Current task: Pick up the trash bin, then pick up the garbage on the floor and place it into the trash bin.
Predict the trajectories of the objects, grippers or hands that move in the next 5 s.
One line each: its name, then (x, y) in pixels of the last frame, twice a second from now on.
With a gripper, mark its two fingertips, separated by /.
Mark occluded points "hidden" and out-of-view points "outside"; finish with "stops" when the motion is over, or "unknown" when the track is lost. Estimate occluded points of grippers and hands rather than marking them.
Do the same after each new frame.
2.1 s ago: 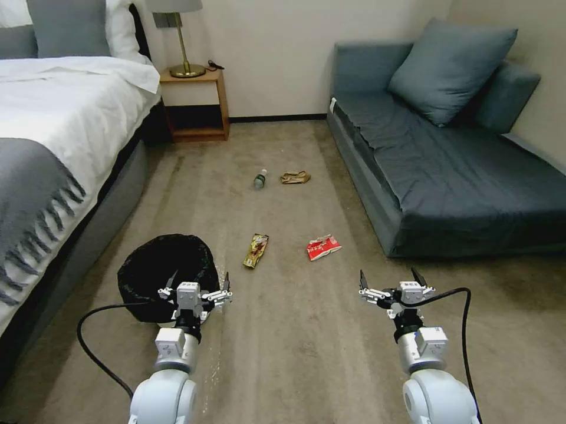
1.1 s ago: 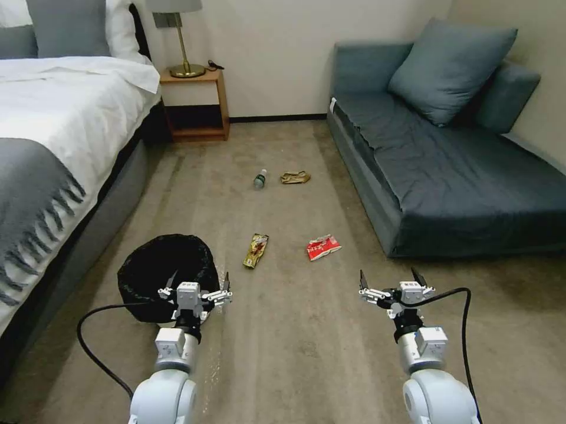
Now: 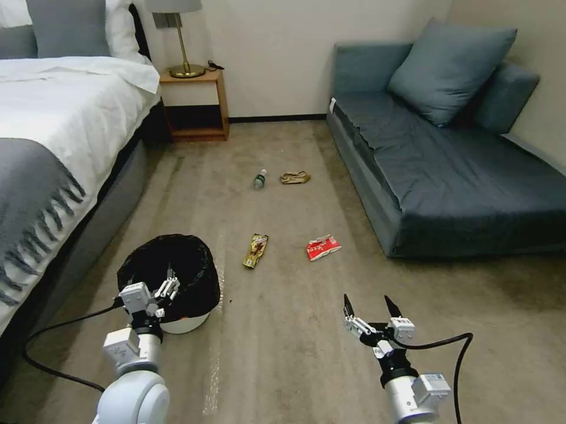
trash bin with black liner: (169, 283) (169, 283) (169, 283) (170, 282) (172, 282) (164, 279) (154, 276) stops
gold snack wrapper: (256, 251) (256, 251) (256, 251) (256, 251) (257, 251) (257, 251) (256, 251) (256, 252) (255, 256) (254, 271) (253, 289)
red and white wrapper: (324, 247) (324, 247) (324, 247) (324, 247) (324, 247) (324, 247) (324, 247) (323, 248) (323, 252) (326, 268) (328, 286)
plastic bottle with green label: (260, 180) (260, 180) (260, 180) (261, 180) (262, 180) (261, 180) (260, 180) (260, 181) (260, 183) (259, 191) (258, 200)
robot's left gripper: (137, 275)/(171, 265) (97, 287)/(131, 271) (113, 303)/(143, 282) (131, 306)/(157, 285) (140, 304)/(155, 291) (144, 298)/(145, 298) (117, 282)/(117, 281) (101, 283)/(101, 283) (105, 284)/(106, 284) stops
robot's right gripper: (386, 298)/(346, 296) (390, 293)/(350, 293) (389, 290)/(350, 290) (394, 289)/(354, 288) (393, 288)/(354, 287) (391, 289)/(352, 288) (397, 287)/(358, 282) (390, 285)/(351, 282) (388, 285)/(350, 284) stops

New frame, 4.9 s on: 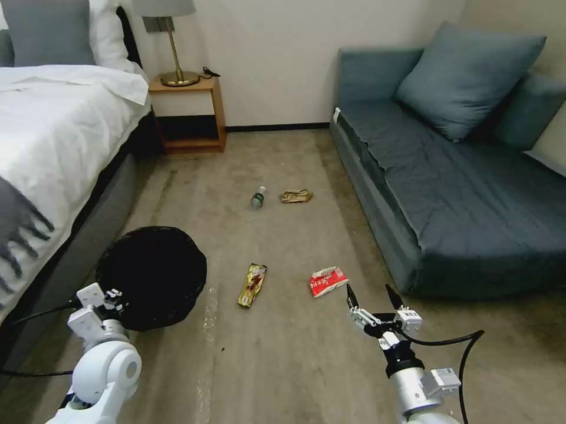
trash bin with black liner: (151, 278) (149, 280) (148, 281) (145, 282) (137, 283) (138, 287) (128, 293) (129, 291) (133, 298) stops
gold snack wrapper: (253, 285) (251, 306) (248, 330) (245, 361) (246, 361) (246, 361) (246, 361) (246, 361) (244, 362) (243, 364) (243, 367)
red and white wrapper: (328, 282) (330, 301) (333, 327) (339, 356) stops
plastic bottle with green label: (258, 198) (257, 208) (256, 221) (253, 235) stops
robot's left gripper: (106, 285)/(107, 285) (104, 287)/(105, 286) (103, 288)/(104, 287) (100, 289)/(100, 289) (88, 287)/(89, 286) (94, 292)/(95, 292) (75, 301)/(76, 300) (78, 300)/(79, 299) (81, 307)/(81, 307) stops
robot's right gripper: (387, 287)/(349, 287) (386, 288)/(347, 289) (385, 290)/(347, 290) (380, 290)/(342, 290) (357, 271)/(325, 283) (312, 280)/(287, 294) (274, 306)/(251, 323) (270, 339)/(249, 361) (267, 340)/(247, 361) (263, 344)/(250, 358) (250, 348)/(246, 352)

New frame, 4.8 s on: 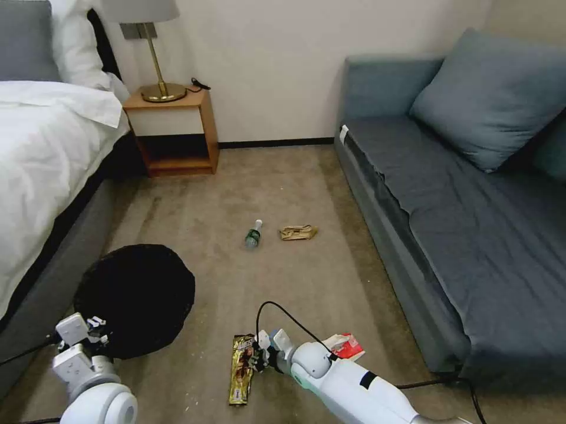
trash bin with black liner: (134, 301) (134, 299) (136, 303) (149, 304) (155, 301) (159, 299) (158, 298) (155, 296) (154, 297) (157, 298) (157, 301)
gold snack wrapper: (241, 369) (244, 365) (248, 329) (223, 258) (187, 264) (169, 278) (171, 298) (164, 305) (164, 305) (166, 307) (165, 310)
robot's left gripper: (83, 310)/(84, 309) (83, 308)/(84, 307) (86, 311)/(87, 311) (101, 312)/(102, 312) (112, 307)/(112, 307) (115, 308)/(115, 307) (113, 307)/(114, 307) (109, 306)/(109, 305) (109, 306)/(109, 306) (113, 307)/(113, 307) (111, 311)/(111, 311)
robot's right gripper: (254, 348)/(245, 358) (247, 343)/(247, 343) (247, 310)/(247, 310) (230, 242)/(230, 242) (177, 234)/(177, 234) (175, 263)/(175, 263) (179, 280)/(174, 284) (208, 266)/(187, 281) (295, 285)/(277, 312) (347, 313)/(339, 346) (339, 330)/(334, 364)

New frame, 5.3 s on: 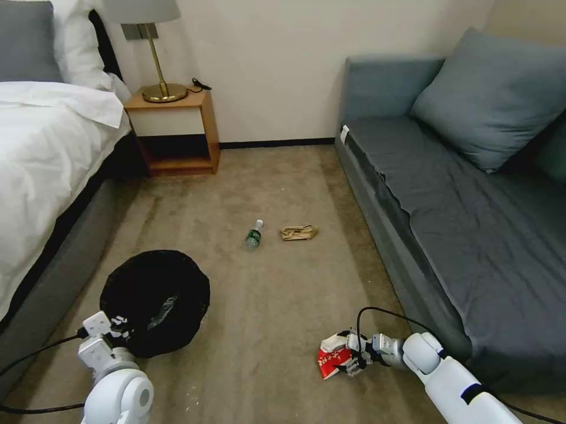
gold snack wrapper: (162, 313) (161, 314) (161, 314) (162, 315) (165, 312) hidden hidden (169, 306) stops
red and white wrapper: (340, 356) (338, 354) (336, 352) (297, 301) (218, 254) (162, 277) (168, 288) (164, 304) (163, 305) stops
robot's right gripper: (340, 334)/(336, 367) (338, 344)/(337, 357) (336, 348)/(336, 348) (314, 301)/(314, 301) (233, 251)/(233, 252) (164, 272)/(164, 272) (174, 281)/(164, 291) (202, 243)/(174, 262) (274, 243)/(246, 259) (280, 257)/(253, 273) (279, 258)/(251, 274)

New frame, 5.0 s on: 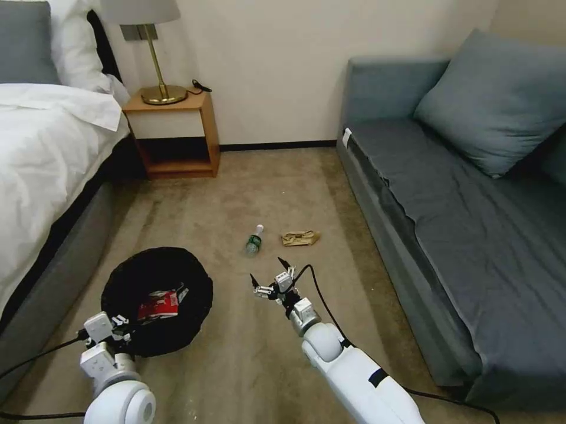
trash bin with black liner: (157, 301) (158, 302) (158, 302) (158, 302) (158, 304) (156, 303) (154, 302) (152, 305) (150, 309) stops
red and white wrapper: (159, 305) (160, 305) (160, 306) (160, 306) (159, 307) (157, 307) (154, 306) (152, 308) (150, 312) stops
plastic bottle with green label: (255, 241) (253, 251) (251, 267) (250, 286) (249, 309) (248, 322) (247, 333) stops
robot's left gripper: (109, 308)/(110, 307) (111, 308)/(111, 308) (111, 308)/(111, 307) (110, 308)/(111, 308) (111, 309)/(111, 309) (110, 309)/(111, 308) (106, 307)/(107, 307) (103, 311)/(103, 311) (101, 314)/(102, 314) stops
robot's right gripper: (279, 258)/(251, 274) (277, 258)/(250, 274) (278, 259)/(251, 275) (277, 259)/(250, 275) (278, 262)/(251, 278) (277, 262)/(250, 279) (267, 256)/(242, 273) (264, 279)/(234, 287) (258, 305)/(228, 316) (255, 320)/(225, 331) (255, 328)/(227, 341)

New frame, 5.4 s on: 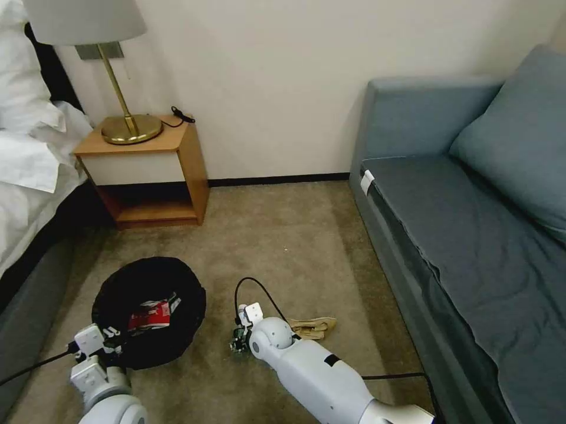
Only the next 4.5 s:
plastic bottle with green label: (241, 335) (239, 336) (232, 317) (216, 269) (183, 260) (166, 276) (168, 291) (171, 306) (174, 306) (176, 306)
robot's right gripper: (251, 334)/(232, 342) (245, 340)/(238, 343) (242, 340)/(237, 343) (236, 278)/(230, 280) (187, 260)/(182, 263) (179, 294)/(174, 298) (191, 295)/(178, 306) (202, 287)/(174, 310) (245, 283)/(224, 309) (297, 309)/(280, 336)

